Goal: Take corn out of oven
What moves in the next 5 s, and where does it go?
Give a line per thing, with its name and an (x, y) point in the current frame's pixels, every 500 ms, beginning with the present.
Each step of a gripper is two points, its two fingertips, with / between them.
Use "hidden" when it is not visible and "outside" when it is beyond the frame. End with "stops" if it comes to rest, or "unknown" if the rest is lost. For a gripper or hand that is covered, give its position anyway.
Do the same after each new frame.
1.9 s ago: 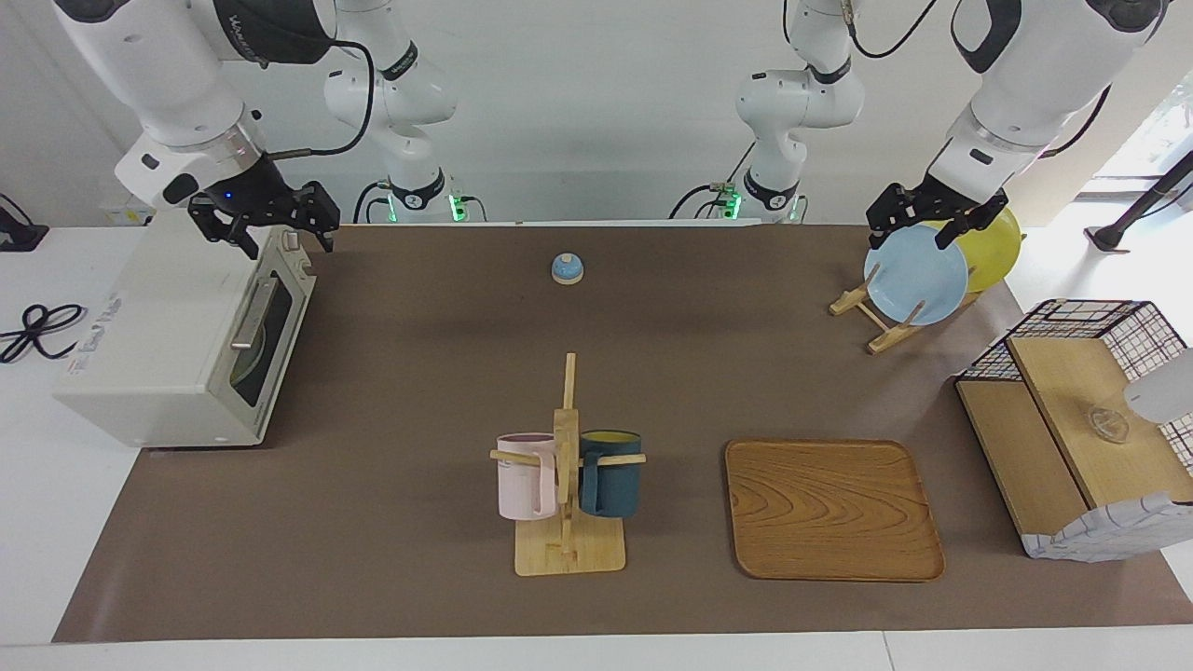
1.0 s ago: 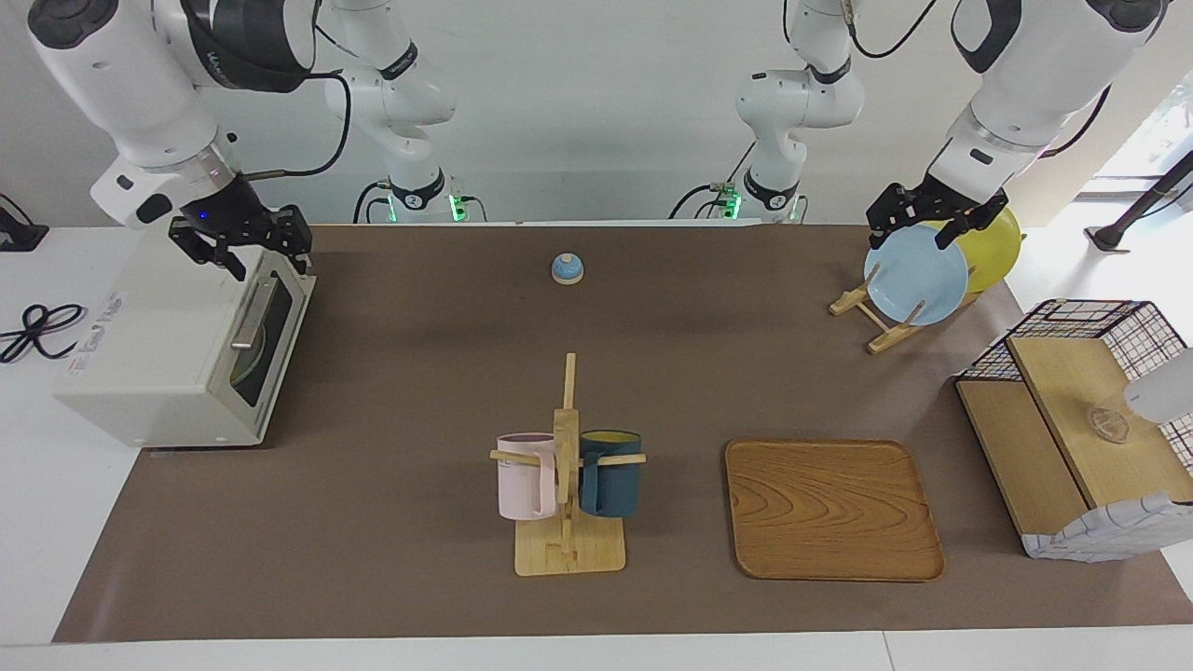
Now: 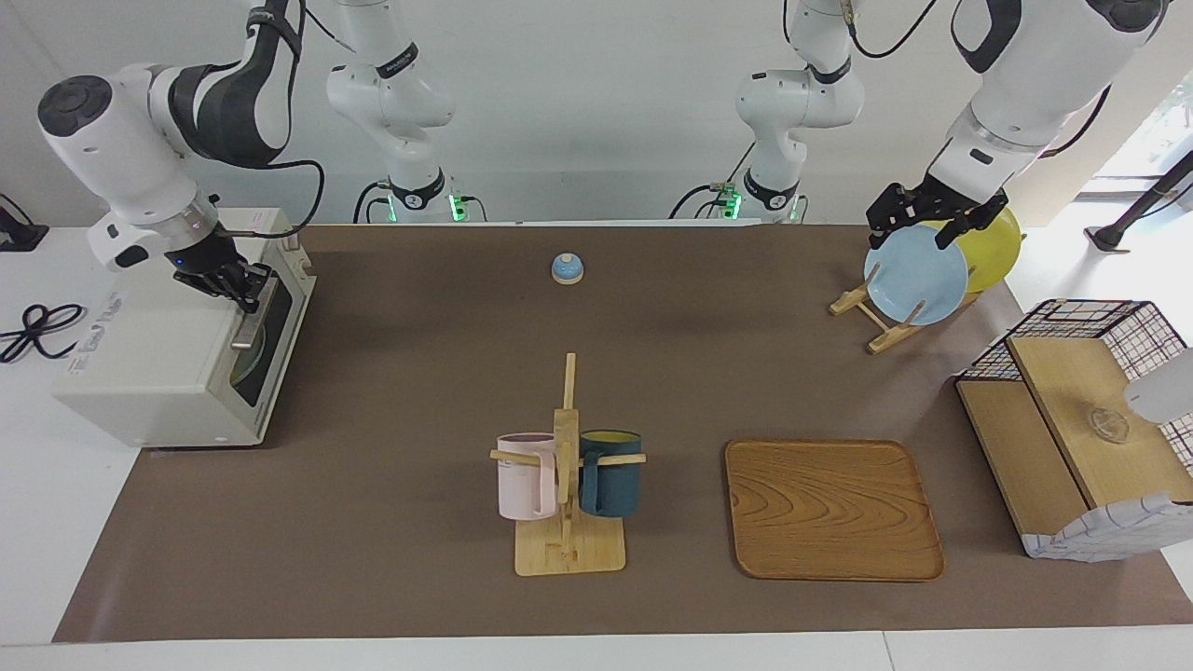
oven door with glass window: (268, 339) (268, 339) (268, 339) (274, 339) (291, 343) (312, 353) (323, 362) stops
pale green plate: hidden hidden hidden (222, 350) (230, 350) (240, 353) (249, 356) (254, 359) stops
yellow corn cob: hidden hidden hidden (222, 347) (228, 347) (240, 347) (251, 348) (258, 350) stops
robot's right gripper: (251, 308)/(251, 308) (252, 312)/(253, 312) (255, 312)/(255, 312) (275, 315)/(276, 315) (317, 328)/(317, 328) (349, 350)/(350, 350) (369, 370)/(369, 370) (379, 385)/(379, 385) (384, 390)/(384, 390) (377, 366)/(378, 366) (321, 343)/(348, 343)

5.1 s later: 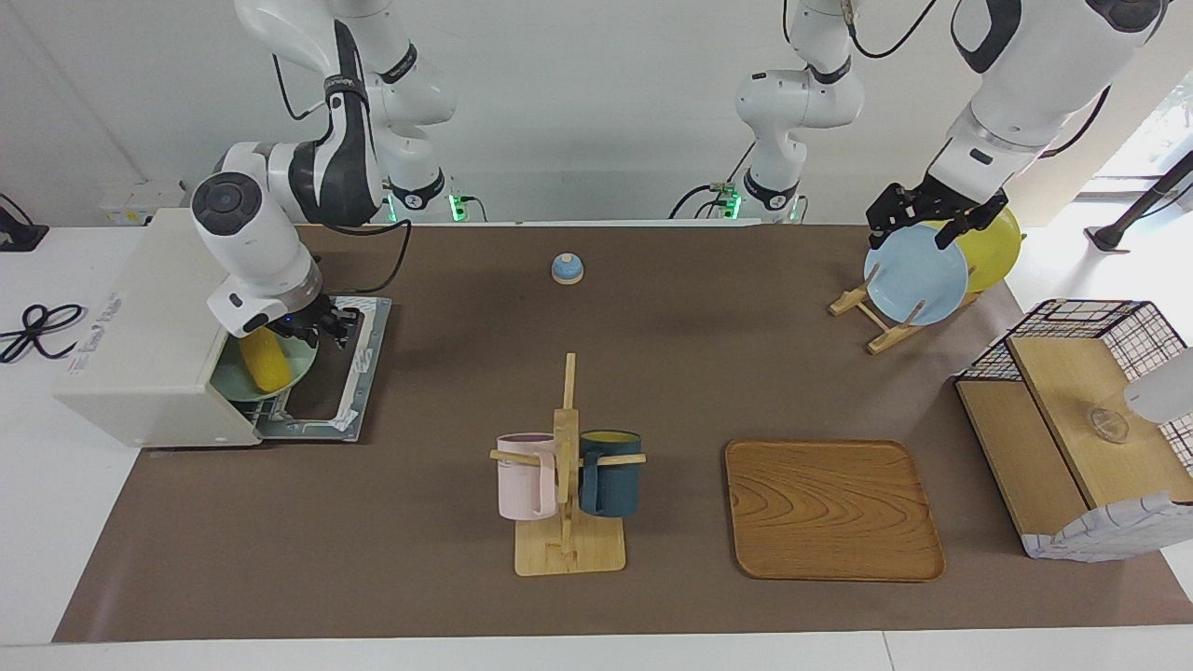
pale green plate: (263, 360) (265, 360) (267, 360) (294, 362) (407, 349) (531, 331) (582, 361) stops
yellow corn cob: (263, 352) (264, 352) (268, 353) (295, 355) (399, 347) (516, 332) (568, 360) (576, 365) stops
robot's left gripper: (878, 244)/(940, 242) (878, 244)/(940, 242) (876, 243)/(938, 242) (875, 243)/(937, 242) (875, 243)/(937, 242) (877, 244)/(939, 242) (879, 245)/(941, 244) (881, 249)/(943, 247) (877, 261)/(939, 259) (815, 276)/(873, 272) (678, 302)/(731, 298)
robot's right gripper: (314, 344)/(341, 345) (309, 350)/(334, 349) (318, 350)/(327, 350) (344, 350)/(347, 349) (445, 329)/(447, 328) (600, 319)/(602, 319) (631, 352)/(633, 352) (640, 359)/(645, 359) (621, 355)/(624, 355) (474, 354)/(474, 354) (396, 367)/(396, 367)

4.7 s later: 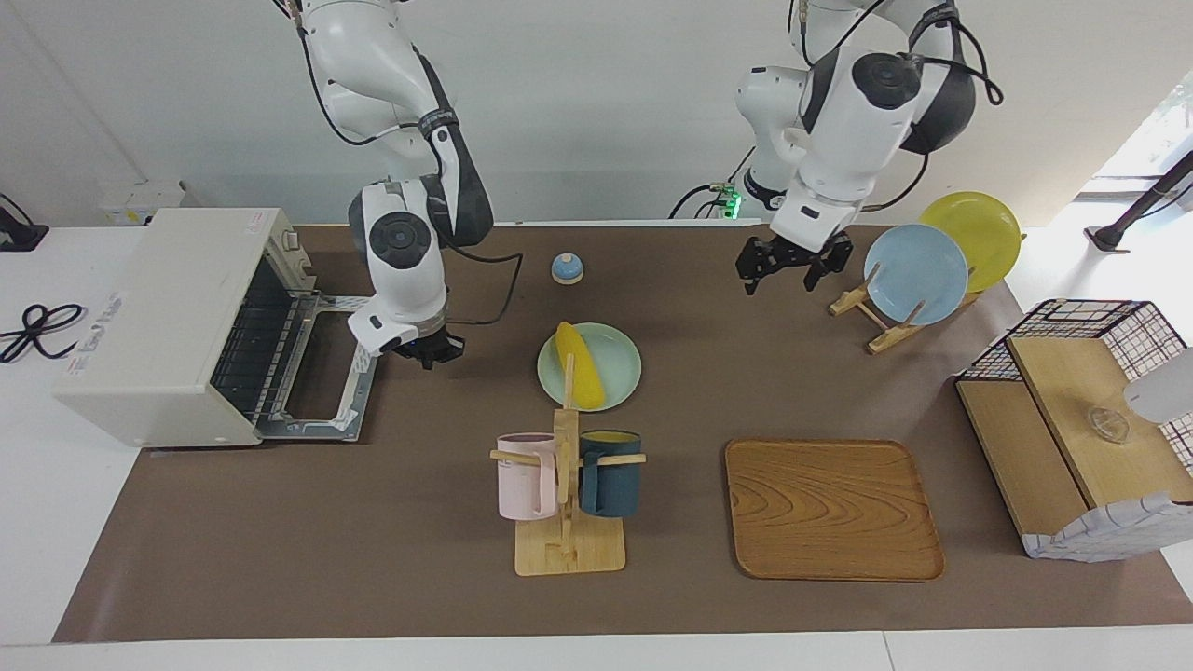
oven door with glass window: (330, 367) (330, 367) (322, 361) (313, 354) (289, 346) (268, 339) stops
yellow corn cob: (580, 365) (580, 365) (581, 368) (583, 371) (584, 374) (604, 376) (704, 379) (820, 420) (850, 482) (850, 506) (849, 511)
robot's left gripper: (753, 291)/(808, 286) (615, 320)/(666, 317) (566, 357)/(614, 352) (558, 371)/(604, 363) (559, 375)/(594, 369) (575, 384)/(600, 378) (690, 390)/(719, 384) (805, 430)/(834, 424) (825, 498)/(854, 494) (836, 516)/(865, 512) (830, 518)/(868, 514)
robot's right gripper: (428, 366)/(429, 366) (387, 369)/(387, 369) (379, 372)/(380, 372) (355, 345)/(355, 345) (261, 308)/(262, 308) (267, 287)/(267, 287) (281, 253)/(285, 253) (292, 250)/(327, 245) (278, 241)/(345, 232) (278, 244)/(345, 238) (282, 246)/(350, 240)

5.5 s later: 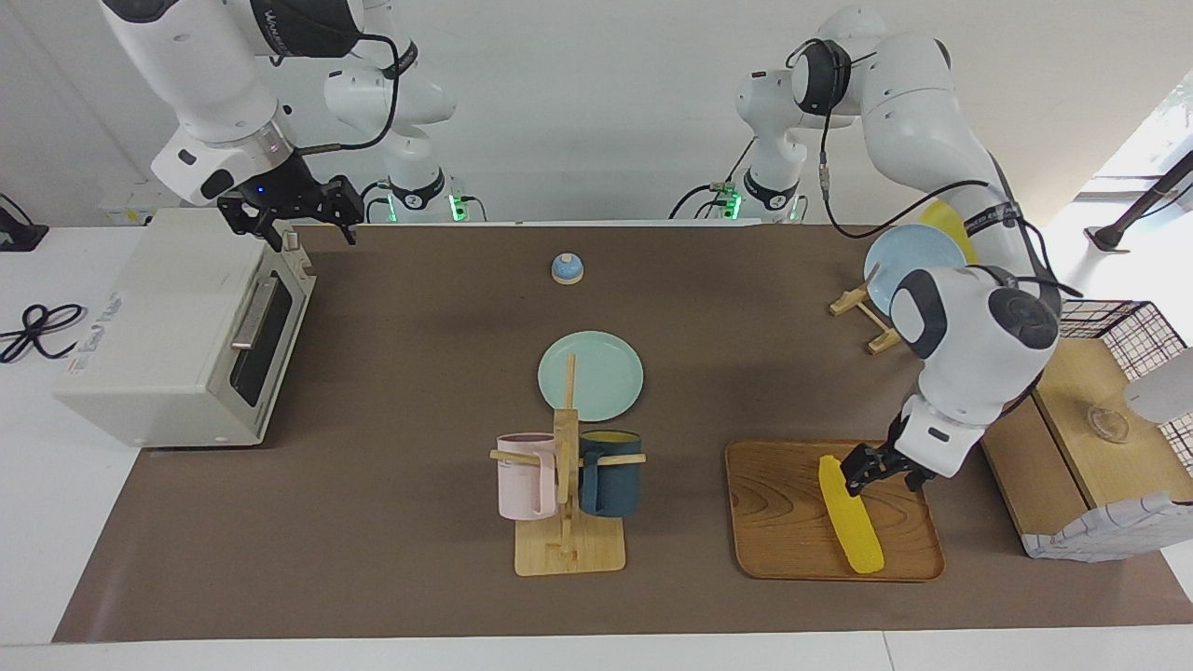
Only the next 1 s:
robot's left gripper: (859, 488)/(914, 481) (916, 360)/(975, 352) (921, 252)/(982, 246)

